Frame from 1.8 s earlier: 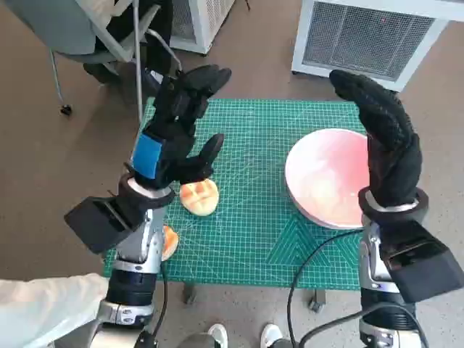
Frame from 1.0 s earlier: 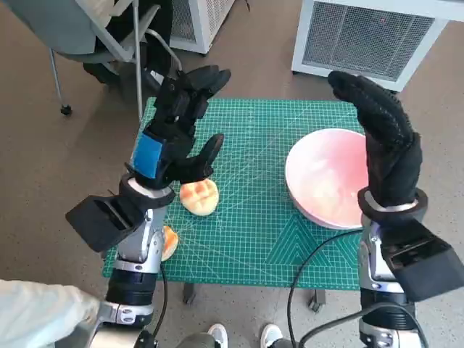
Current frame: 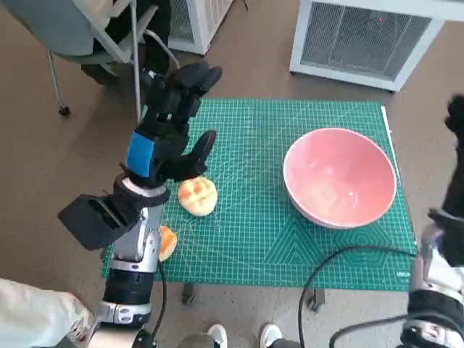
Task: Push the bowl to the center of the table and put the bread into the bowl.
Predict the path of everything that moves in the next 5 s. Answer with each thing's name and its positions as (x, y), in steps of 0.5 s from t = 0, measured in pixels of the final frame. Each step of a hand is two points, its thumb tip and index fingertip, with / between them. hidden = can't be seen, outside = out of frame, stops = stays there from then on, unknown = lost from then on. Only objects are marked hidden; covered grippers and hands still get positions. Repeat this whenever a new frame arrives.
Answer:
pink bowl: (340, 178) (340, 178) (340, 178) (335, 177) (309, 173) (282, 173) (274, 173) stops
left robot hand: (213, 133)/(220, 70) (209, 131)/(216, 69) (206, 130)/(212, 68) (200, 133)/(206, 70) (188, 135)/(193, 73) (175, 137)/(179, 75) (154, 148)/(155, 86) (132, 167)/(135, 107) (118, 207)/(142, 154) (117, 237)/(157, 189) (123, 249)/(167, 207)
right robot hand: (463, 134)/(451, 102) (463, 145)/(440, 126) (454, 152)/(423, 143) (420, 145)/(389, 141) (390, 134)/(360, 131) (362, 123)/(333, 121) (367, 107)/(333, 105) (382, 90)/(338, 81) (399, 84)/(331, 47) (399, 115)/(321, 63) (399, 129)/(317, 70)

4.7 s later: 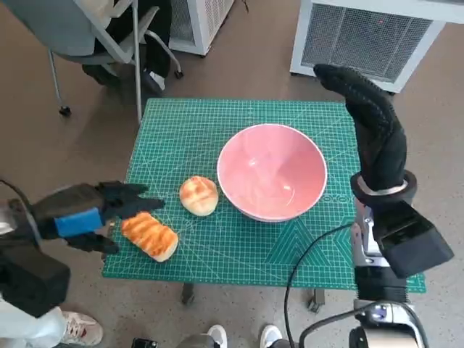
long striped bread: (149, 234) (149, 233) (150, 233) (149, 228) (142, 201) (163, 143) (234, 127) (257, 144) (270, 157) (274, 166) (275, 173)
left robot hand: (117, 249)/(162, 203) (128, 249)/(170, 210) (139, 249)/(177, 218) (145, 245)/(177, 220) (138, 219)/(170, 192) (156, 165)/(194, 131) (224, 149)/(269, 118) (245, 164)/(289, 138) (244, 164)/(293, 130) (224, 167)/(273, 126) (196, 174)/(237, 131)
right robot hand: (399, 128)/(317, 69) (399, 130)/(317, 70) (399, 131)/(317, 71) (400, 132)/(318, 72) (401, 130)/(321, 74) (402, 131)/(322, 75) (403, 134)/(323, 77) (415, 143)/(334, 81) (420, 146)/(340, 82) (420, 145)/(341, 82) (419, 142)/(340, 81)

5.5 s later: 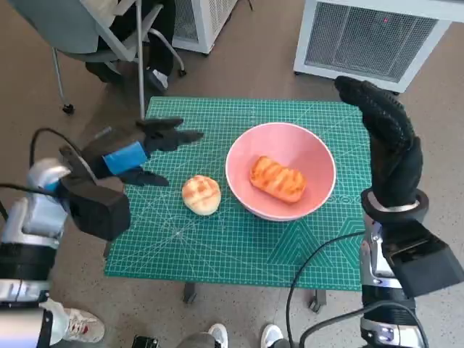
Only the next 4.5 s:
round bread bun: (199, 196) (199, 196) (199, 195) (200, 195) (199, 192) (187, 168) (211, 169) (235, 170) (259, 170) (267, 189)
left robot hand: (167, 182)/(202, 135) (176, 198)/(208, 154) (182, 202)/(215, 166) (187, 207)/(223, 178) (188, 204)/(221, 182) (181, 185)/(207, 159) (202, 185)/(236, 156) (224, 184)/(264, 153) (246, 184)/(293, 150) (252, 179)/(298, 129)
right robot hand: (417, 139)/(338, 80) (415, 138)/(335, 80) (415, 140)/(335, 83) (416, 143)/(334, 85) (417, 146)/(336, 87) (418, 146)/(338, 86) (419, 145)/(338, 85) (419, 144)/(337, 84) (419, 144)/(337, 83) (427, 143)/(343, 80)

